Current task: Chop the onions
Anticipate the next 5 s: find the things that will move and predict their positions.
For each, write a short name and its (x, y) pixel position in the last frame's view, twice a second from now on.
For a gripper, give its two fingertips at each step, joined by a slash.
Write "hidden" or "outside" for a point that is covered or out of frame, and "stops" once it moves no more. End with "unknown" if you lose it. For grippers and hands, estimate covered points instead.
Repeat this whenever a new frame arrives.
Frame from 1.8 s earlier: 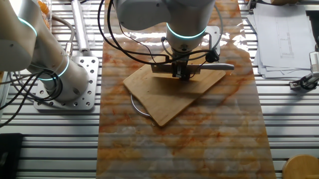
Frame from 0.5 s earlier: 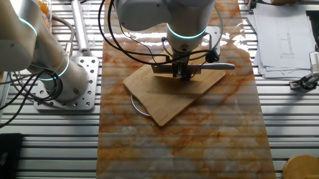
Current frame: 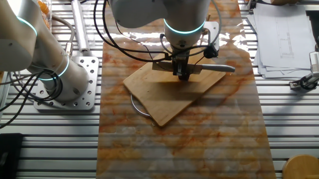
steel kitchen knife: (191, 68) (193, 67) (191, 65) (190, 65) (192, 66) (193, 67) (195, 66) (197, 66) (200, 65) (201, 67) (202, 68)
gripper: (179, 73)/(179, 74) (182, 73)/(182, 73) (180, 72)/(180, 73) (180, 73)/(180, 74) (182, 74)/(182, 74) (182, 75)/(182, 76) (182, 74)/(182, 74) (187, 73)/(187, 73) (189, 72)/(189, 73) (190, 74)/(190, 74) (190, 75)/(190, 75)

